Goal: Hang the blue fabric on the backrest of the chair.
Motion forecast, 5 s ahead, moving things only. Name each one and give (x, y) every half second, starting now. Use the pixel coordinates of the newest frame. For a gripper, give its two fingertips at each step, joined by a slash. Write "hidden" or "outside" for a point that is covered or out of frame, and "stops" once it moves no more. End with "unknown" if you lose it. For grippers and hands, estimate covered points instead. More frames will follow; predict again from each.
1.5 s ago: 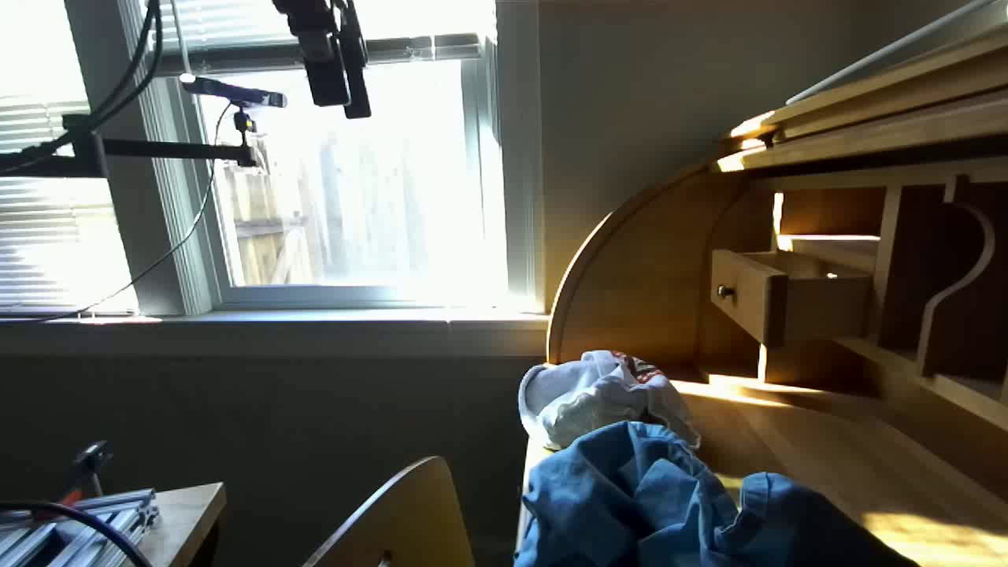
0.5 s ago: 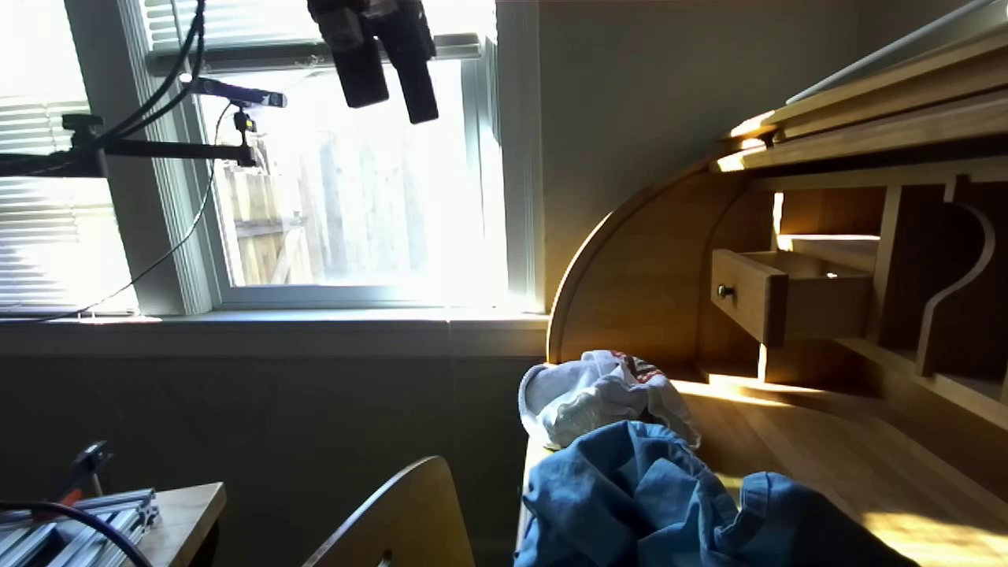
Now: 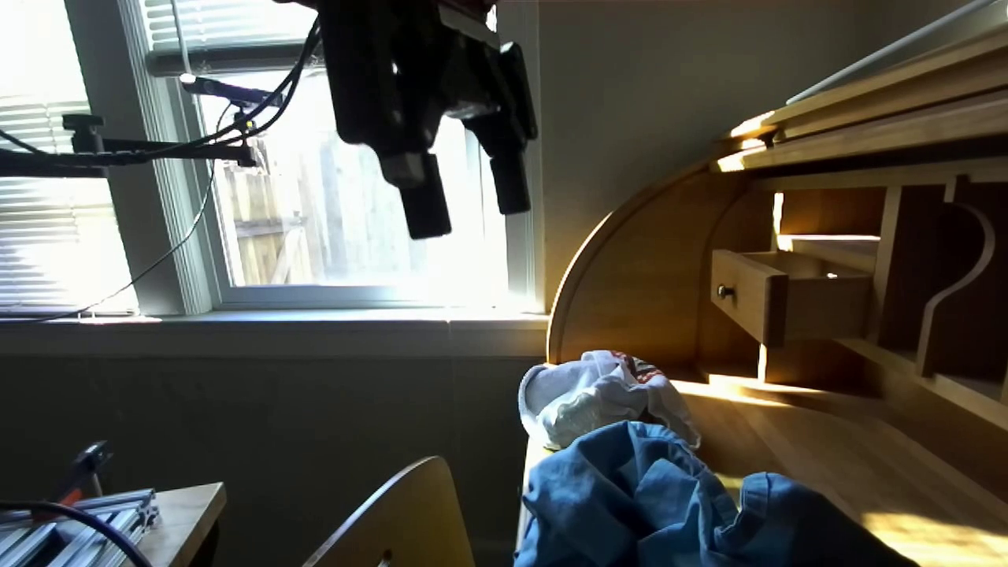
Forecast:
black robot gripper: (430, 235)/(515, 211) (442, 292)/(530, 254) (455, 349)/(545, 297) (476, 415)/(568, 346) (579, 489)/(650, 401) (677, 505)/(726, 412) (723, 523)/(729, 444) (767, 524)/(745, 466) (793, 545)/(779, 524) (864, 565)/(801, 565) (830, 565)/(792, 560)

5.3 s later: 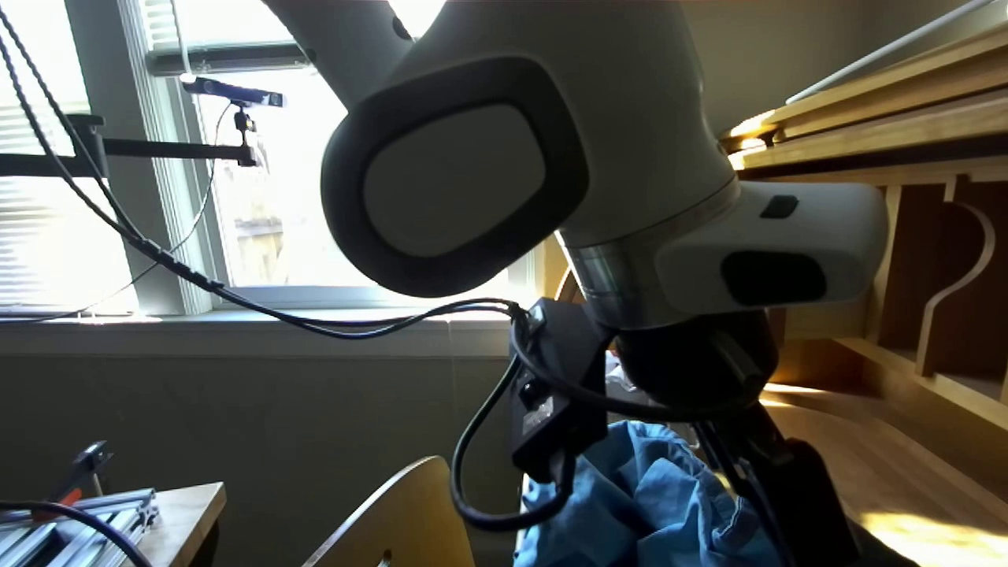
blue fabric: (674, 510) (674, 510) (677, 512) (692, 493) (707, 473) (719, 454) (686, 436) (653, 417) (624, 395) (540, 378) (443, 396)
black robot gripper: (827, 565)/(791, 562) (841, 565)/(795, 565) (811, 565)/(792, 565) (803, 485)/(786, 481) (794, 404)/(780, 394) (782, 324)/(771, 310) (719, 269)/(709, 255) (657, 214)/(648, 200) (612, 164)/(605, 150) (525, 137)/(519, 123) (394, 160)/(394, 145)

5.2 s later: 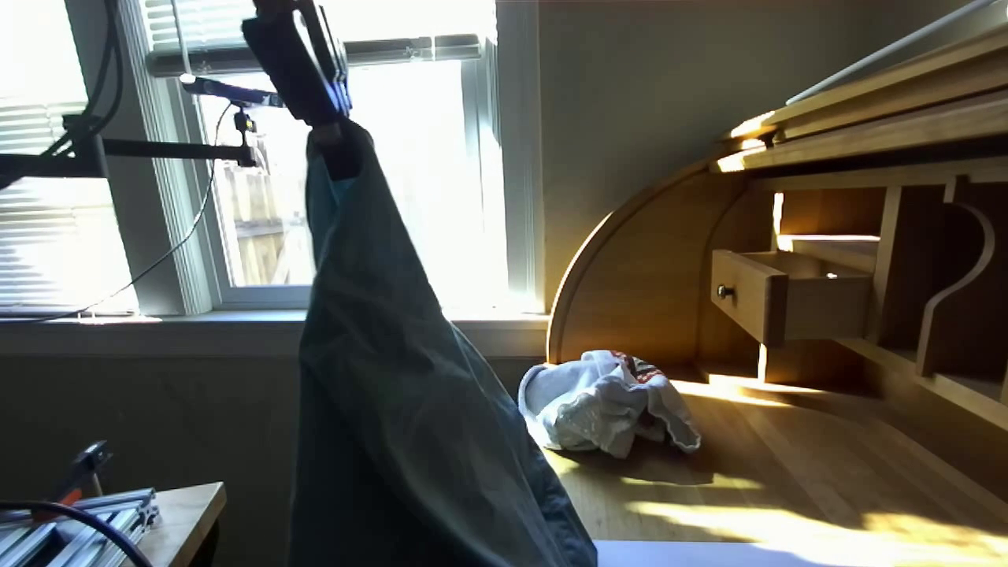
blue fabric: (409, 409) (339, 440) (295, 454) (279, 452) (208, 450) (171, 477) (123, 491) (170, 506) (214, 513) (241, 519) (263, 524)
black robot gripper: (342, 176)/(347, 161) (230, 250)/(248, 239) (140, 288)/(159, 276) (120, 292)/(137, 280) (0, 306)/(0, 294) (0, 300)/(0, 293) (13, 345)/(30, 335) (84, 386)/(99, 378) (167, 421)/(180, 413) (185, 454)/(199, 446) (180, 487)/(195, 478)

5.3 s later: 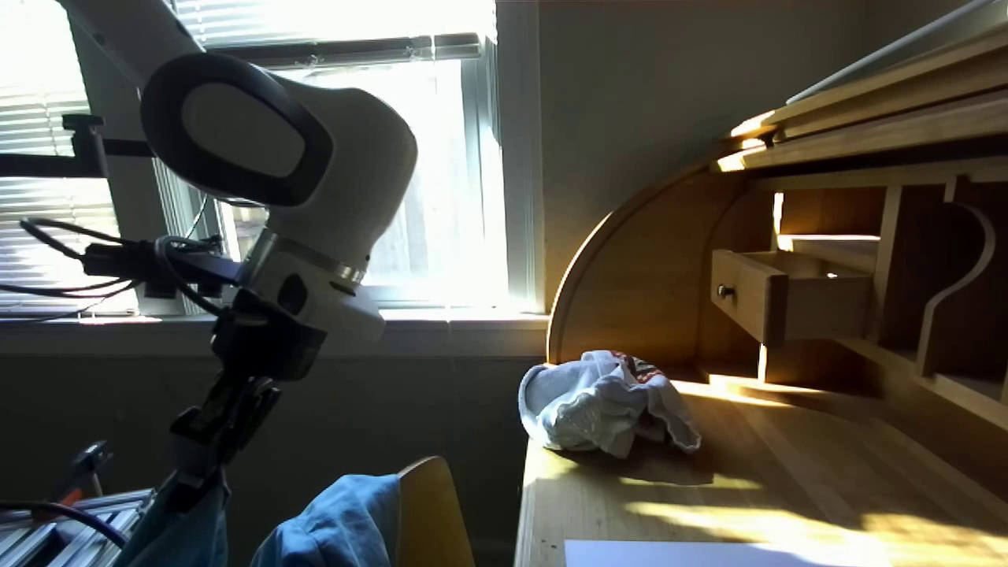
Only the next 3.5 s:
blue fabric: (277, 528) (290, 532) (324, 532) (330, 530) stops
black robot gripper: (176, 509)/(192, 499) (170, 530)/(186, 521) (169, 565)/(186, 565) (167, 565)/(231, 557) (184, 565)/(267, 523) (215, 510)/(296, 460) (241, 435)/(320, 401) (262, 377)/(337, 348)

